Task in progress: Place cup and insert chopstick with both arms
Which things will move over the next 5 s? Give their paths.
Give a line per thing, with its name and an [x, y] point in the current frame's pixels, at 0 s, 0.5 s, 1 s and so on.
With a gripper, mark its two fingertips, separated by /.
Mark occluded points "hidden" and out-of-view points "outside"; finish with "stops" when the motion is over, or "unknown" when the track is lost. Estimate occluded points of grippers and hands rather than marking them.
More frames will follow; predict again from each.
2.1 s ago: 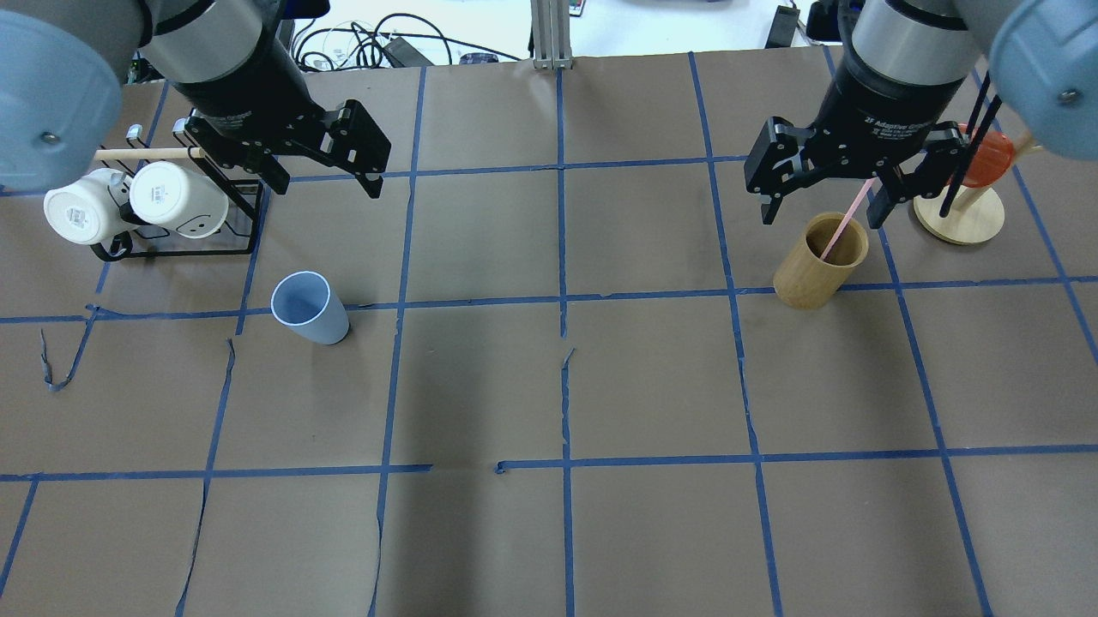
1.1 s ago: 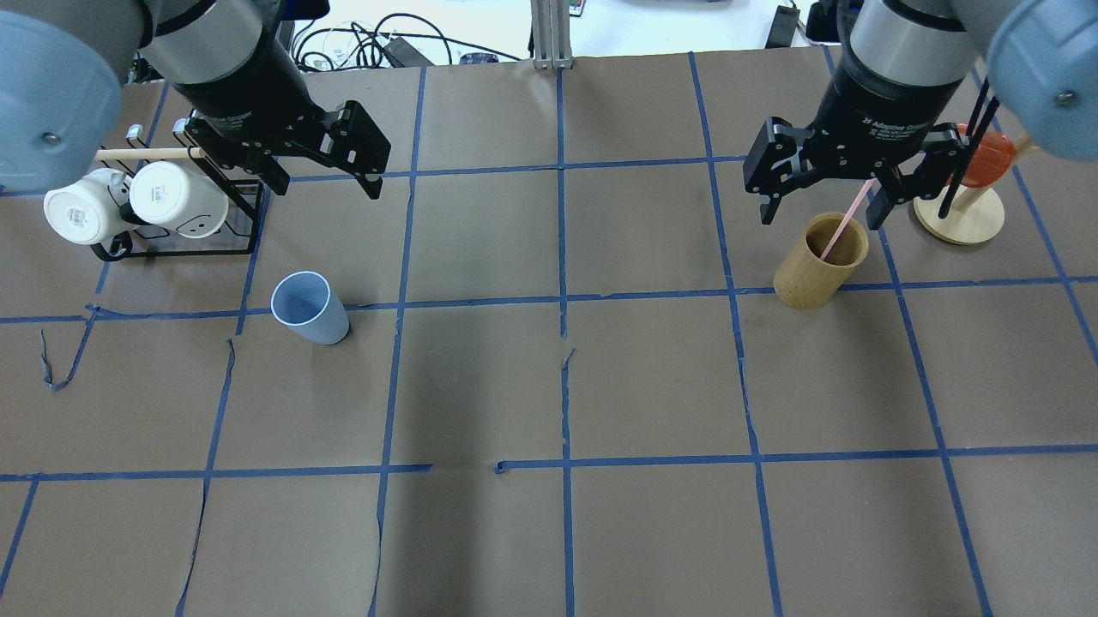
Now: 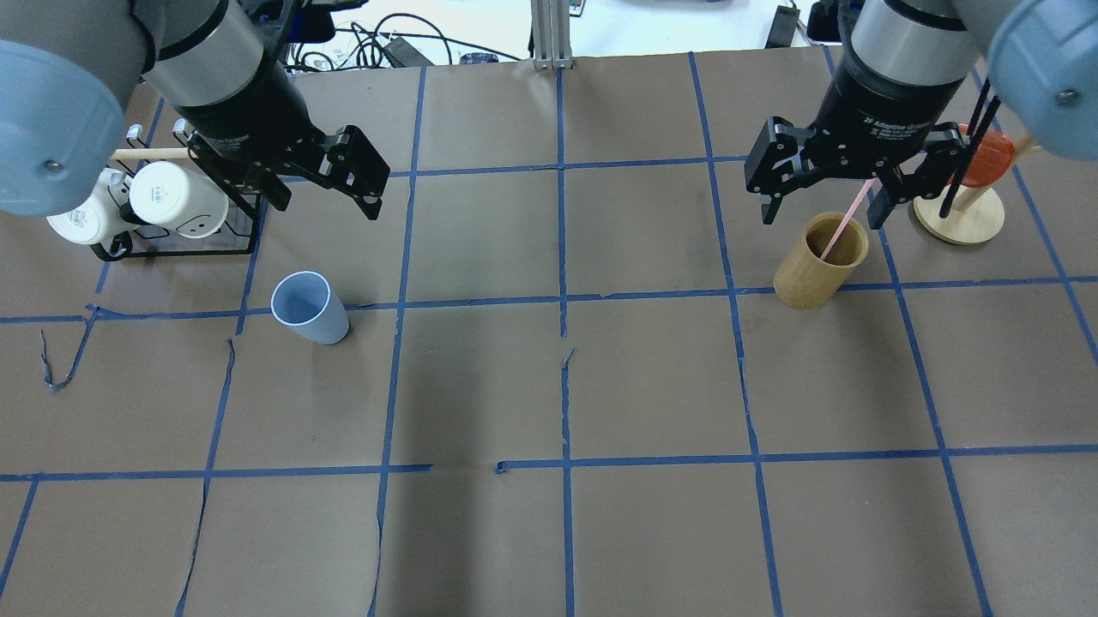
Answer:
robot's left gripper: [291, 204]/[374, 211] [291, 207]/[373, 214] [292, 221]/[374, 229] [280, 229]/[360, 238] [276, 229]/[356, 238] [276, 229]/[355, 239] [263, 239]/[340, 250] [240, 245]/[314, 255] stops
robot's right gripper: [770, 217]/[866, 222] [770, 216]/[866, 222] [771, 216]/[867, 221] [771, 215]/[867, 219] [771, 214]/[868, 219] [786, 206]/[881, 212] [855, 168]/[947, 183] [848, 167]/[930, 182] [855, 186]/[930, 204] [838, 172]/[901, 191] [841, 168]/[887, 181]

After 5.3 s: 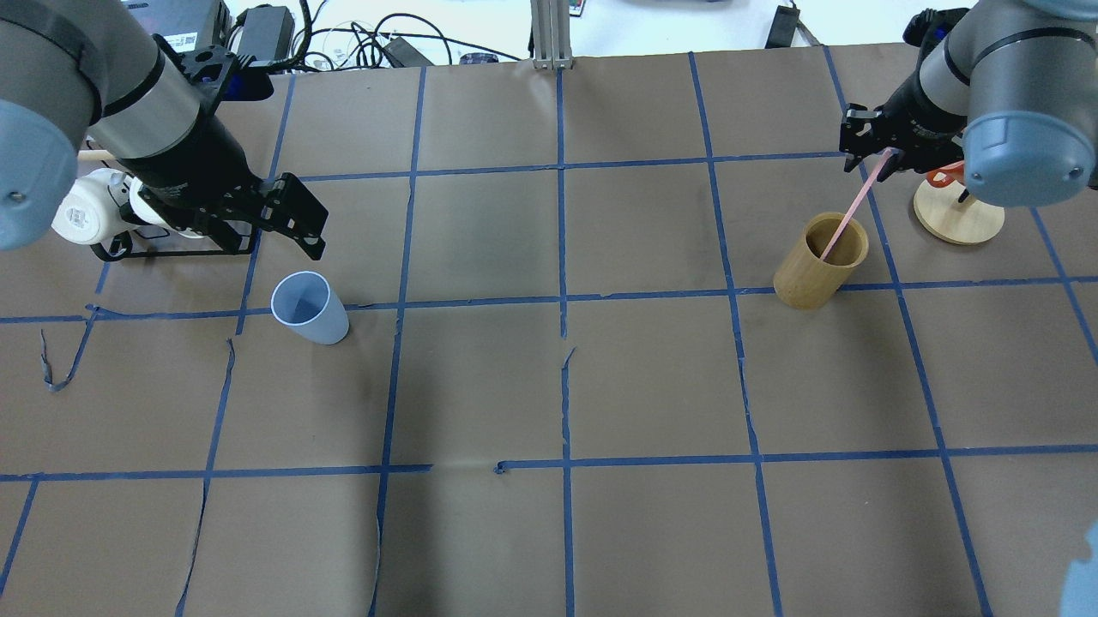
light blue cup: [311, 308] [311, 308] [311, 308] [323, 302] [351, 288] [391, 271] [495, 239] [550, 222] [571, 218] stops
pink chopstick: [848, 219] [846, 219] [845, 218] [850, 212] [862, 198] [875, 182] [888, 146] [852, 138] [817, 142] [812, 142] [791, 134]
robot's left gripper: [242, 248]/[318, 252] [265, 264]/[336, 266] [286, 284]/[350, 289] [309, 308]/[354, 313] [335, 307]/[338, 308] [416, 268]/[420, 267] [530, 232]/[533, 231] [579, 205]/[582, 204] [577, 211]/[595, 206] [557, 187]/[616, 169] [542, 149]/[615, 130]
robot's right gripper: [849, 164]/[881, 174] [854, 159]/[880, 167] [860, 161]/[875, 165] [870, 151]/[876, 153] [881, 138]/[888, 140] [909, 108]/[917, 110] [935, 52]/[944, 54] [874, 53]/[883, 55] [836, 64]/[844, 66] [831, 65]/[839, 66] [806, 57]/[814, 58]

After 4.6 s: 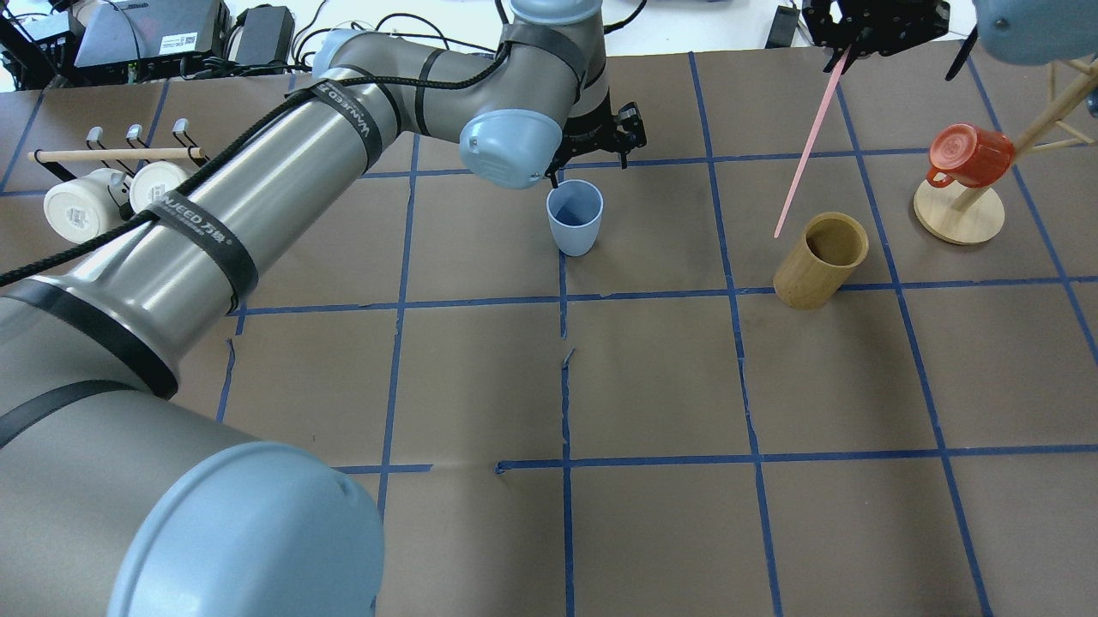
pink chopstick: [812, 142] [783, 134] [727, 133] [676, 131] [648, 124] [620, 117] [598, 115] [588, 127] [595, 157] [599, 177] [600, 185]
robot's left gripper: [556, 180]/[617, 161] [536, 146]/[612, 128] [473, 181]/[562, 167] [374, 208]/[464, 201] [325, 223]/[415, 221] [319, 224]/[408, 223] [329, 221]/[418, 218] [334, 208]/[423, 203] [348, 184]/[438, 177] [347, 167]/[437, 160] [345, 168]/[434, 161]
robot's right gripper: [829, 65]/[837, 66] [804, 55]/[812, 56] [771, 50]/[779, 51] [689, 66]/[697, 68] [650, 66]/[657, 67] [625, 48]/[633, 49] [609, 50]/[616, 51] [598, 62]/[605, 63] [599, 78]/[611, 81] [584, 73]/[637, 81] [656, 81]/[734, 90]

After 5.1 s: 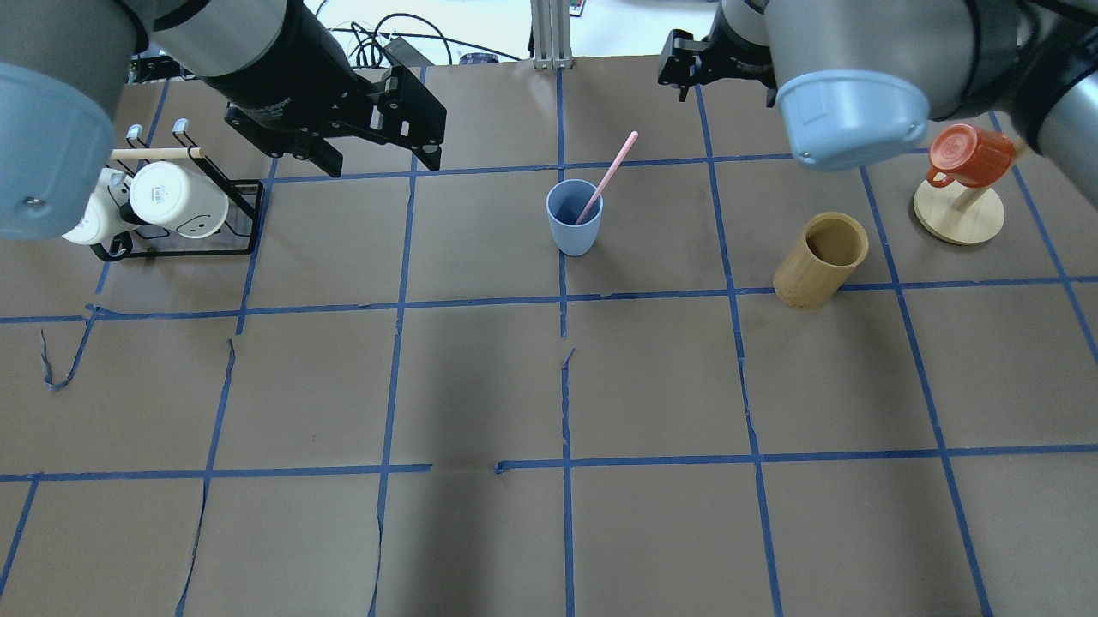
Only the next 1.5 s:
robot's right gripper: [688, 94]/[767, 100] [744, 171]/[833, 176] [793, 207]/[886, 211] [803, 207]/[900, 212]

